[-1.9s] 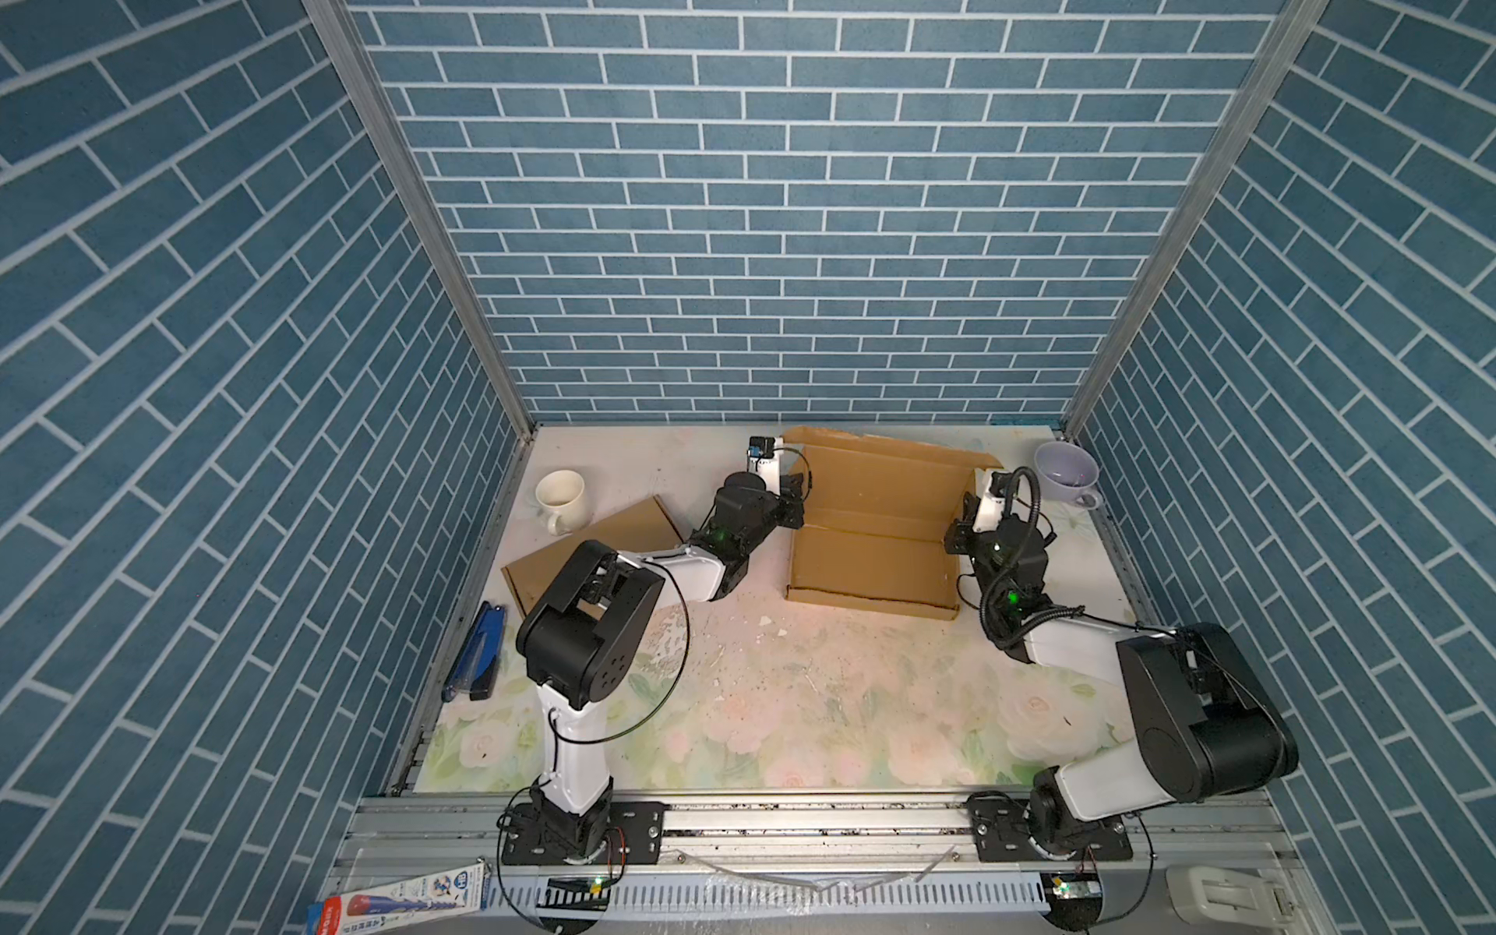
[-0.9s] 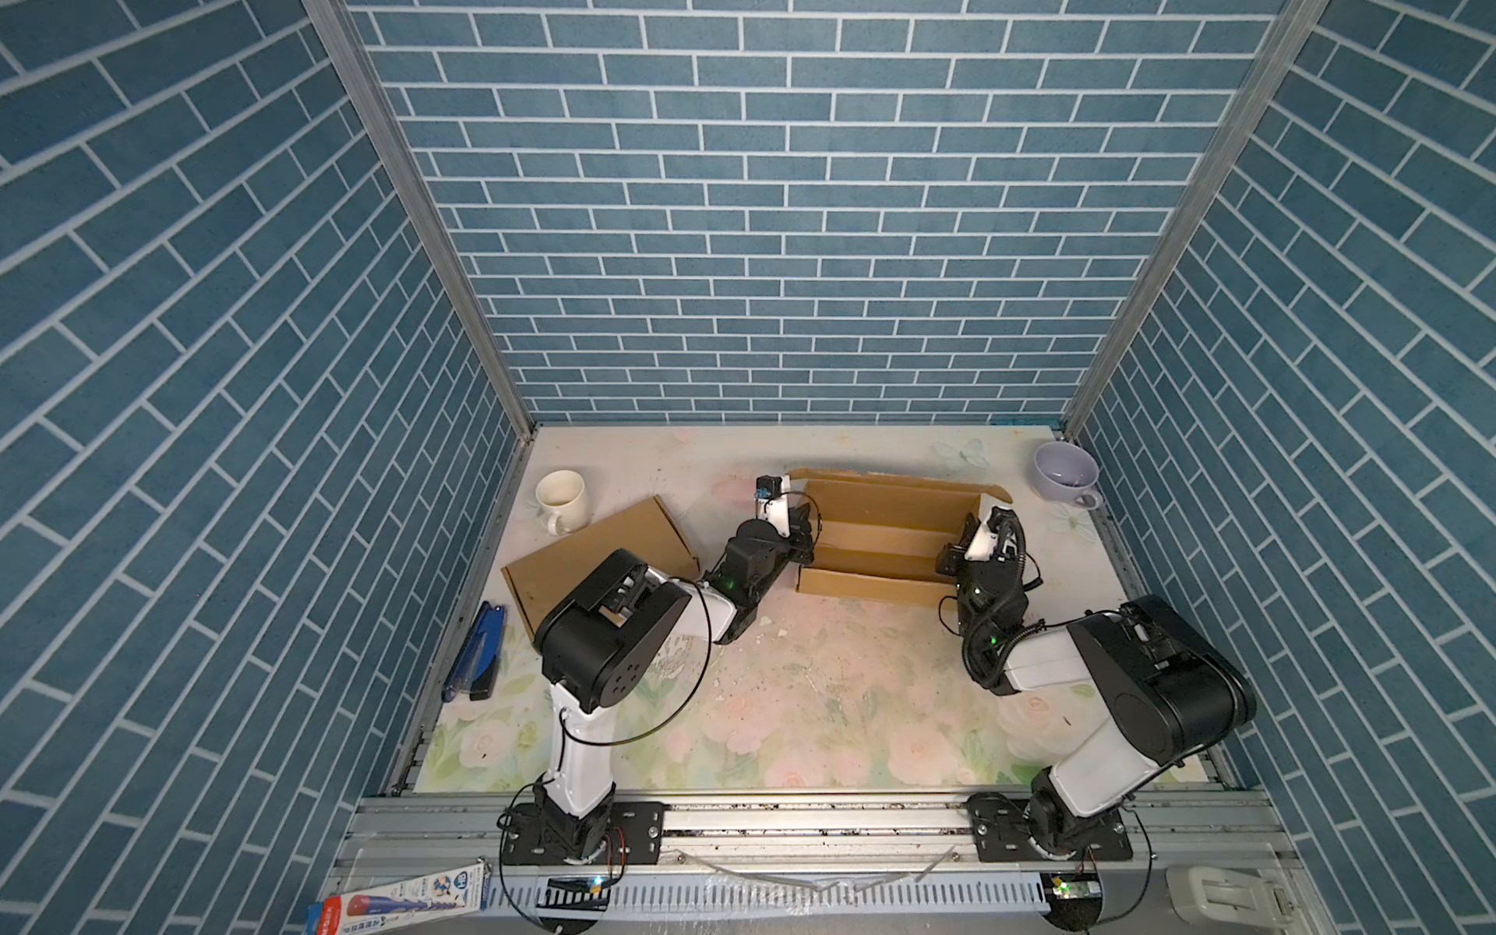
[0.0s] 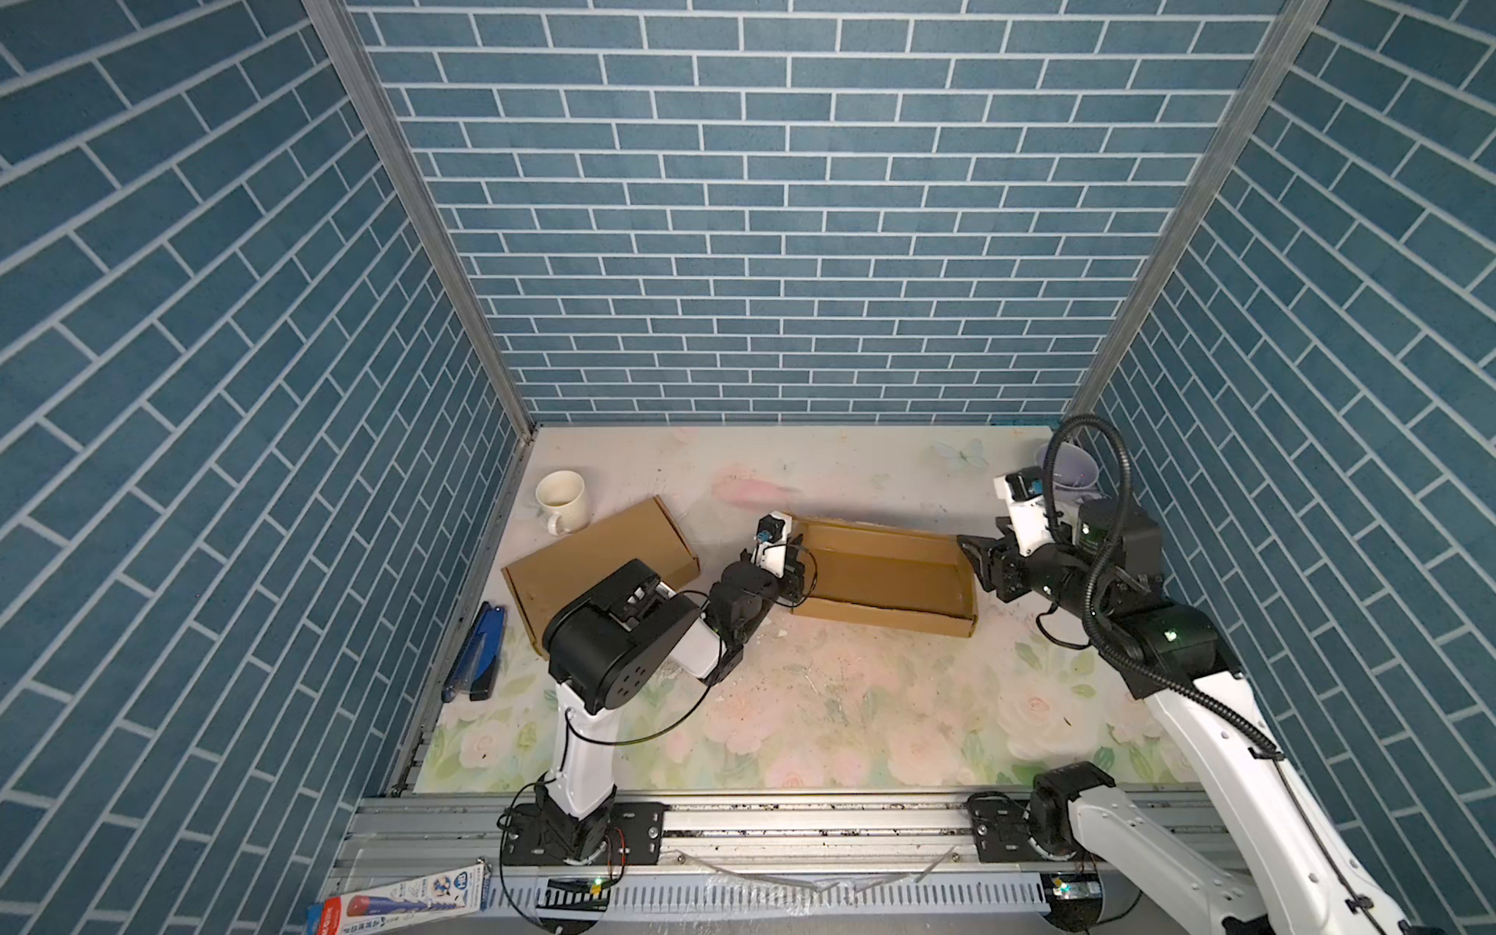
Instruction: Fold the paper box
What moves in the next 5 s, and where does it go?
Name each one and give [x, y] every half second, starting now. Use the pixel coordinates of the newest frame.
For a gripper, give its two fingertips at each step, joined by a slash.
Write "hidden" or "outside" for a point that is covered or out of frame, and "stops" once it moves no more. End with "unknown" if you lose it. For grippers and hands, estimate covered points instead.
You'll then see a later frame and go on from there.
robot's left gripper: [799, 538]/[800, 538] [795, 545]/[795, 545] [786, 553]/[791, 555] [736, 548]/[763, 556] [812, 510]/[835, 525] [825, 572]/[843, 586] [785, 525]/[812, 535] [783, 546]/[814, 550] [790, 547]/[804, 546] [782, 541]/[791, 539] [774, 542]/[791, 538]
robot's right gripper: [958, 538]/[993, 522] [900, 567]/[919, 543] [885, 569]/[885, 568] [885, 600]/[885, 599] [869, 634]/[879, 617] [880, 608]/[899, 603] [949, 573]/[979, 583] [949, 595]/[977, 626] [941, 587]/[965, 622] [921, 581]/[941, 613] [913, 578]/[926, 605]

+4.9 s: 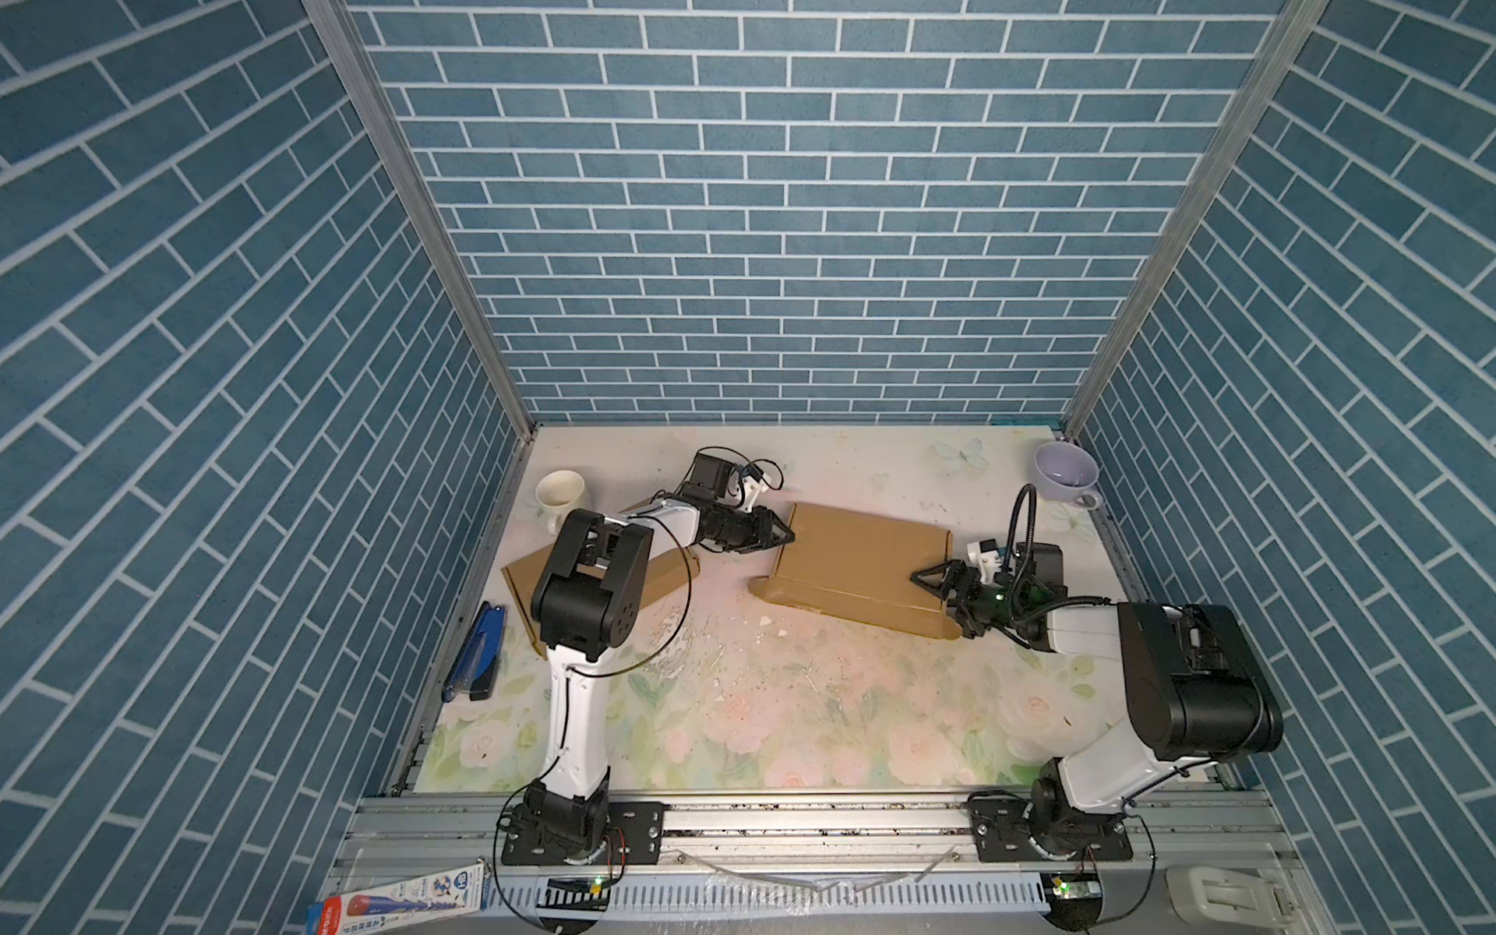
brown cardboard box with lid: [858, 570] [854, 561] [851, 564] [849, 568] [847, 564] [848, 559] [837, 573] [825, 586] stops
robot's left gripper: [778, 542]/[791, 539] [757, 541]/[783, 536] [809, 561]/[828, 608] [827, 568]/[824, 605] [823, 569]/[821, 586] [809, 548]/[809, 569] [802, 583]/[803, 601] stops
robot's right gripper: [912, 577]/[927, 605] [916, 567]/[921, 587] [919, 568]/[922, 591] [917, 582]/[919, 607] [921, 563]/[924, 603] [977, 534]/[1000, 555] [921, 574]/[953, 579] [910, 566]/[929, 568] [923, 552]/[947, 545] [926, 561]/[931, 558] [924, 558]/[924, 558]

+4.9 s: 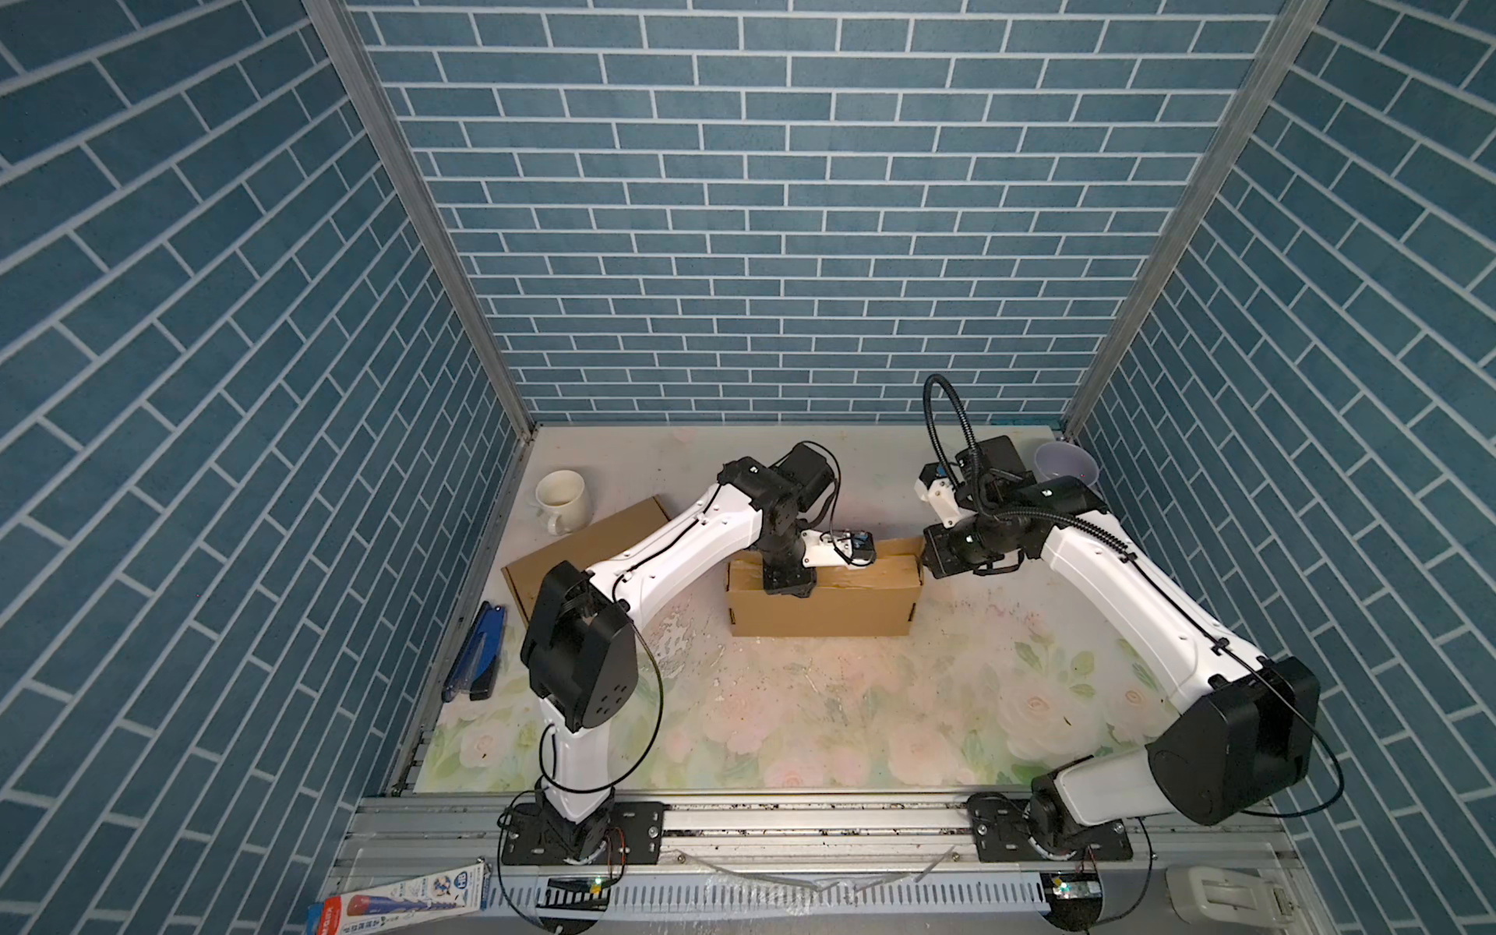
robot's left gripper: [804, 579]/[805, 596] [805, 579]/[806, 596] [806, 579]/[807, 596] [806, 579]/[807, 596] [807, 578]/[808, 596] [806, 575]/[807, 595] [796, 556]/[800, 591] [788, 520]/[799, 571] [710, 498]/[741, 532] [718, 494]/[741, 521] [728, 500]/[739, 514]

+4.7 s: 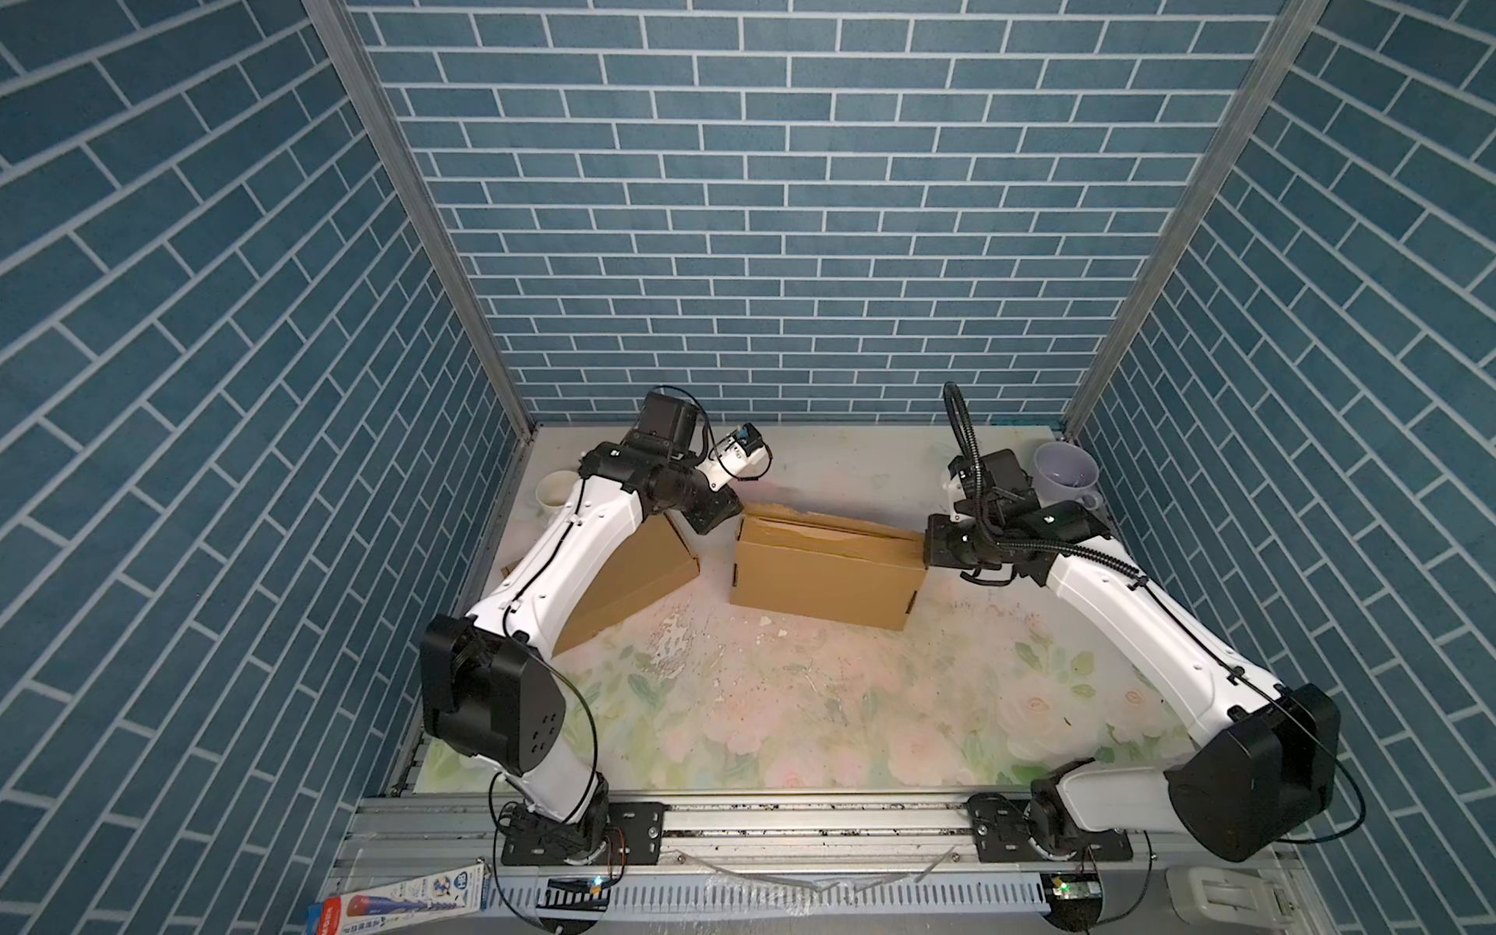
robot's left gripper: [727, 493]/[739, 509] [733, 502]/[738, 508] [739, 510]/[739, 510] [738, 519]/[739, 519] [738, 535]/[738, 535] [743, 518]/[743, 518] [747, 508]/[747, 508] [746, 521]/[746, 521] stops

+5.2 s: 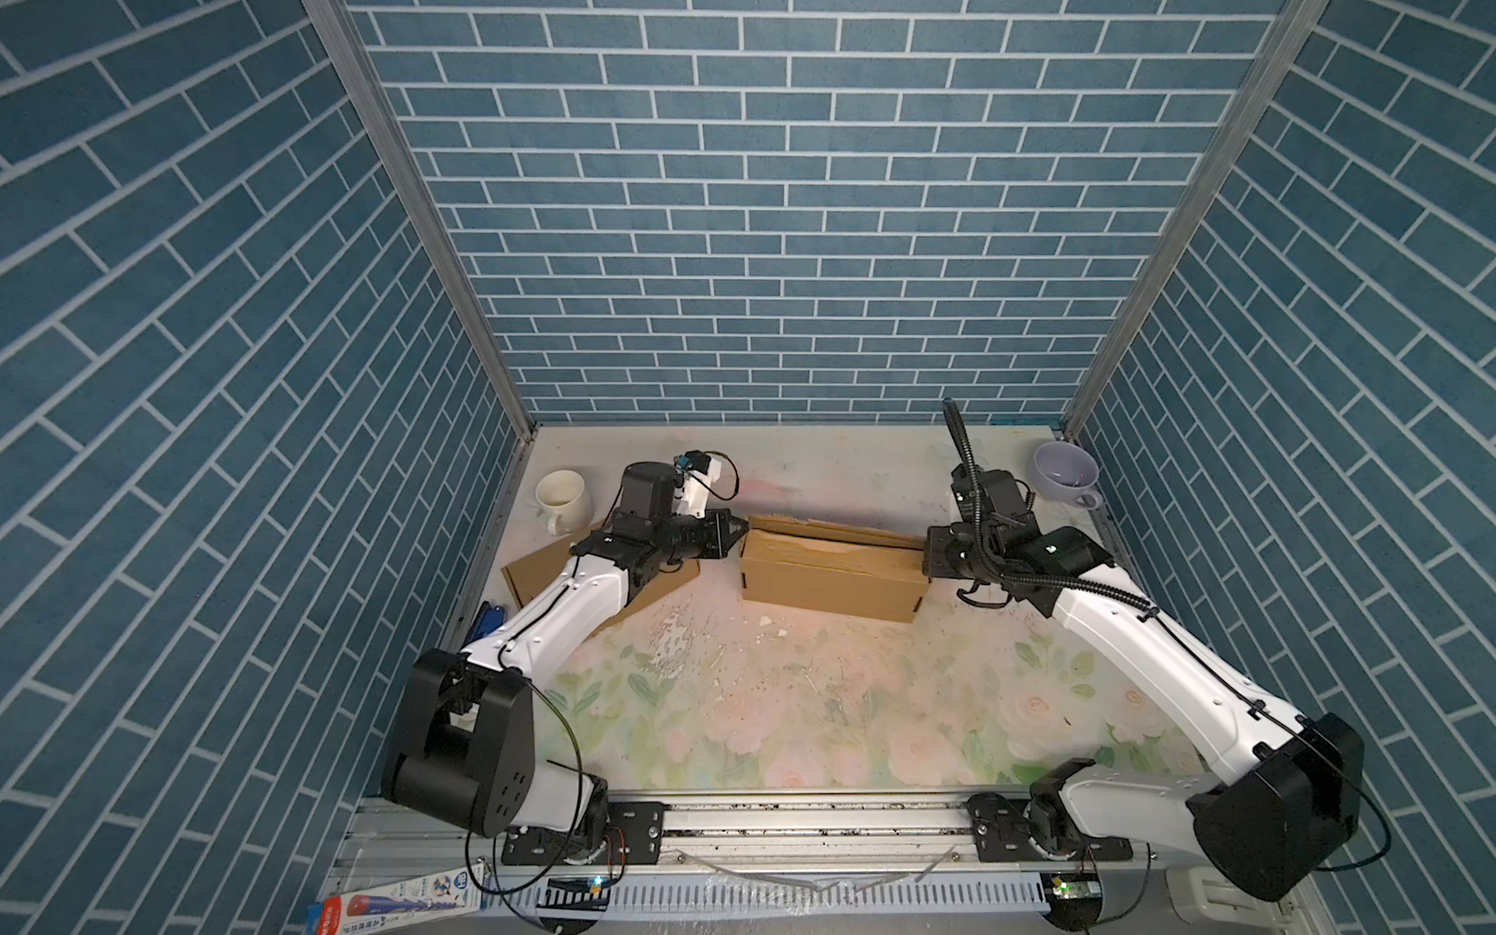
brown cardboard box with lid: [834, 566] [834, 567] [833, 568] [833, 570] [835, 572] [837, 568] [839, 566] [839, 566] [835, 592] [829, 633] [826, 628]
robot's left gripper: [746, 528]/[747, 528] [742, 529]/[742, 529] [746, 528]/[746, 528] [747, 527]/[748, 527] [746, 538]/[758, 539] [736, 520]/[759, 517] [749, 537]/[764, 537] [749, 535]/[765, 535] [749, 552]/[767, 553] [722, 632]/[753, 630] [743, 615]/[773, 611]
robot's right gripper: [935, 547]/[935, 547] [914, 553]/[937, 550] [878, 559]/[908, 513] [856, 574]/[867, 529] [859, 565]/[864, 546] [858, 563]/[864, 545] [880, 555]/[908, 527] [932, 554]/[951, 555] [928, 573]/[943, 575] [919, 639]/[949, 651] [890, 599]/[912, 615]

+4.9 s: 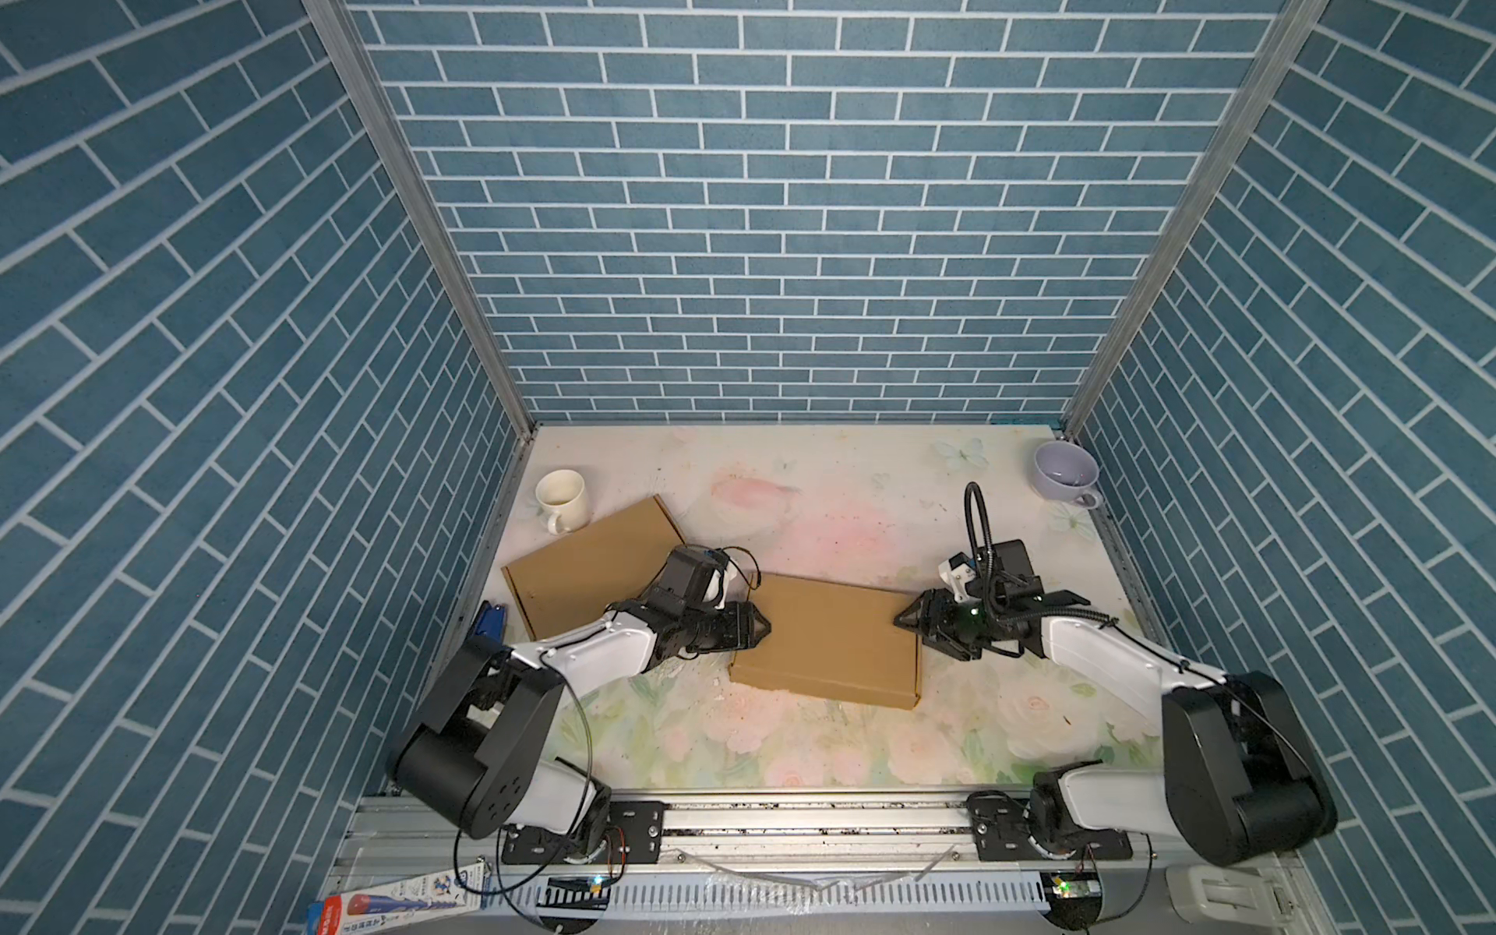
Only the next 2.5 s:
brown cardboard box with lid: [827, 638] [820, 585] [818, 568] stops
robot's left gripper: [741, 633]/[770, 629] [718, 575]/[756, 572] [608, 546]/[665, 551] [572, 568]/[627, 566] [579, 548]/[637, 546] [587, 546]/[644, 547]
robot's right gripper: [894, 621]/[917, 638] [892, 540]/[923, 556] [1035, 545]/[1081, 562] [1026, 552]/[1071, 565] [1010, 550]/[1058, 560] [1006, 549]/[1063, 561]

